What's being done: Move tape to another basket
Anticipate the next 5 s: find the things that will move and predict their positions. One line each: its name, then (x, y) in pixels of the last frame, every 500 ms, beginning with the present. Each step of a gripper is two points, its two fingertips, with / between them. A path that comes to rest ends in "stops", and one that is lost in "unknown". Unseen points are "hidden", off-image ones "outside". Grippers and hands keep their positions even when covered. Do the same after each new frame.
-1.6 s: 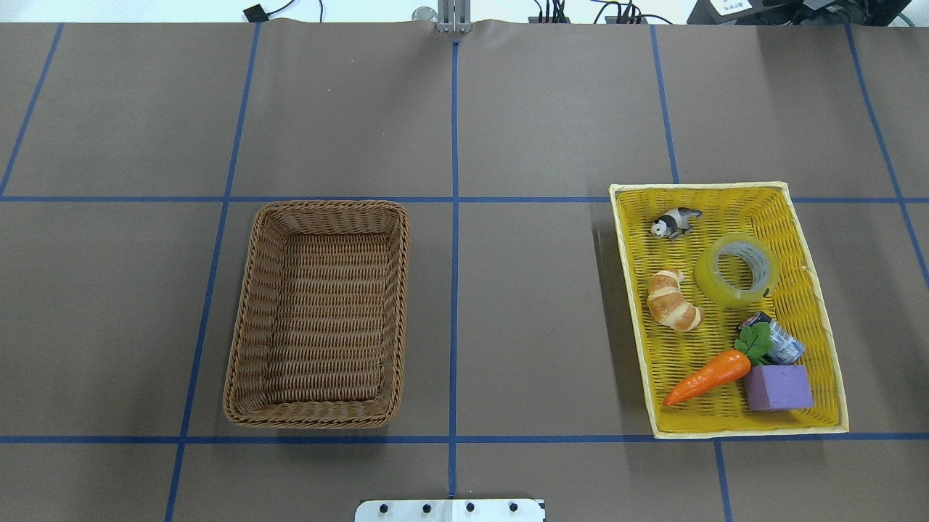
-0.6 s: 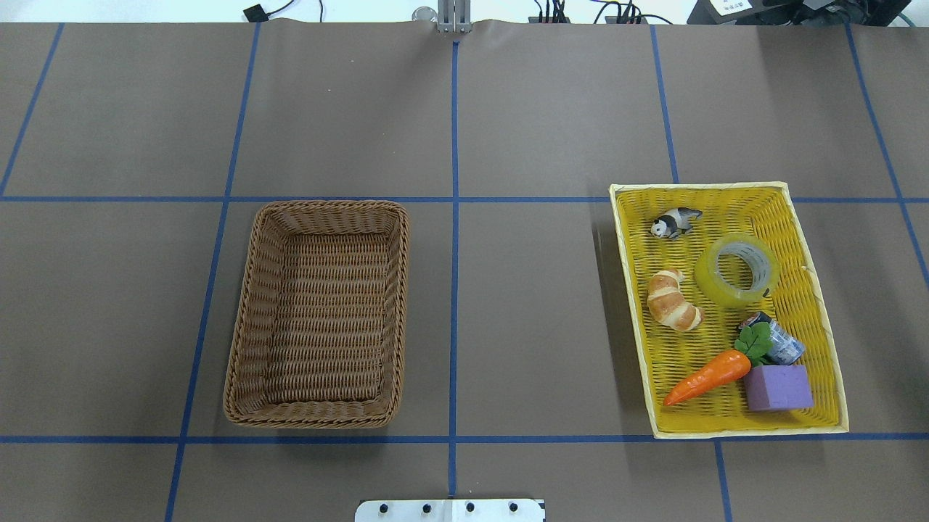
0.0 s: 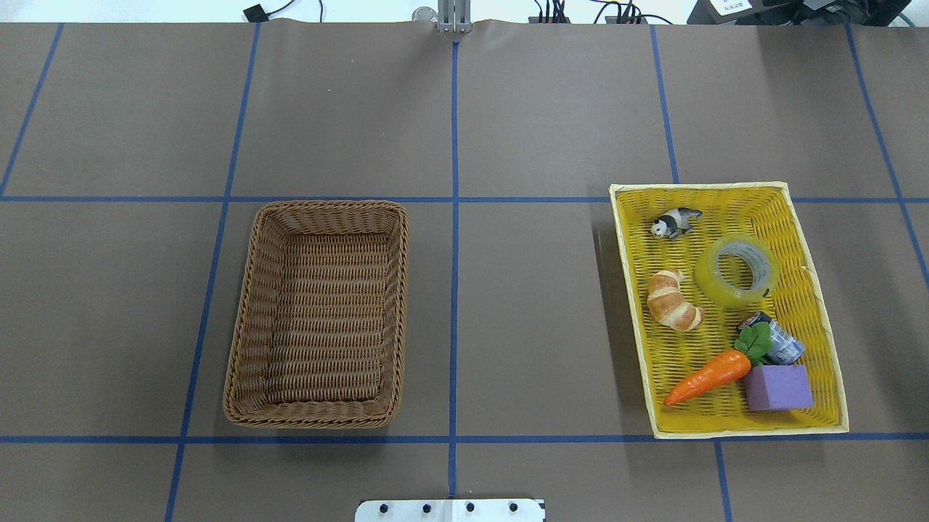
yellow tape roll: (736, 270) (736, 270) (736, 270) (736, 270) (736, 270) (742, 259) (761, 226) (763, 183) (712, 123) (615, 115) (520, 124)
robot's left gripper: outside outside outside outside outside outside outside outside outside outside/(40, 96) (153, 108)/(183, 103)
robot's right gripper: outside outside (852, 163)/(898, 139) (769, 220)/(813, 191) (745, 263)/(784, 233) (742, 273)/(764, 255) (756, 248)/(765, 241) (791, 173)/(802, 167) (732, 119)/(744, 116) (634, 113)/(646, 110) (541, 123)/(554, 122)

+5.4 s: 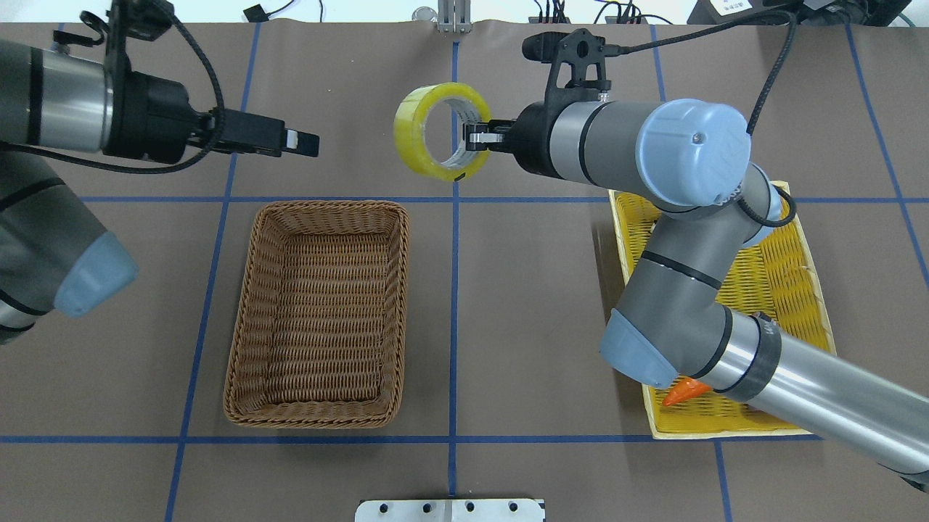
yellow tape roll: (443, 132) (411, 167) (404, 190) (395, 192) (392, 193) (389, 196) (382, 203) (371, 225) (379, 265) (357, 286) (355, 281)
brown wicker basket: (318, 315) (318, 315) (318, 315) (318, 315) (318, 315) (318, 315) (318, 315) (318, 315) (317, 316) (304, 328) (303, 329)
robot's left gripper: (279, 145)/(312, 145) (333, 169)/(368, 171) (334, 162)/(370, 163) (349, 172)/(387, 173) (358, 177)/(394, 177) (367, 180)/(389, 180) (360, 187)/(383, 183) (346, 218)/(364, 199) (360, 264)/(374, 245) (338, 283)/(349, 265) (337, 281)/(348, 263)
robot's right gripper: (469, 133)/(482, 132) (434, 167)/(447, 166) (427, 189)/(440, 187) (419, 189)/(432, 188) (415, 187)/(429, 185) (409, 198)/(463, 191) (485, 165)/(544, 163) (642, 94)/(702, 92) (804, 67)/(865, 56) (848, 69)/(909, 55) (849, 69)/(910, 55)

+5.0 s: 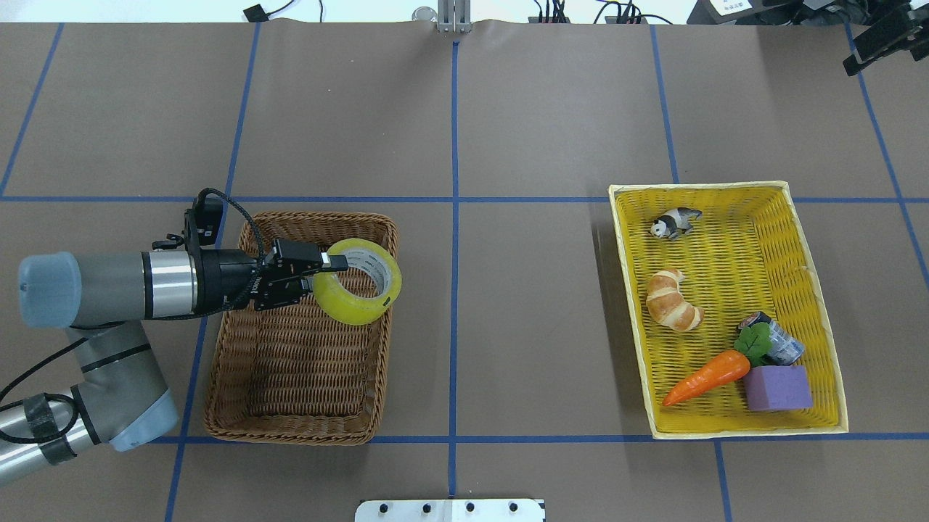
yellow tape roll: (356, 281) (349, 269) (339, 271) (328, 277) (319, 281) stops
robot's left gripper: (337, 281)/(348, 264) (330, 269)/(340, 251) (320, 270)/(332, 254) (283, 255)/(301, 232) (199, 165)/(217, 140) (64, 116)/(102, 112) outside outside outside outside outside
robot's right gripper: (849, 69)/(910, 55) (850, 70)/(911, 55) (850, 70)/(912, 56) (850, 70)/(911, 55) (859, 75)/(921, 62) outside outside stops

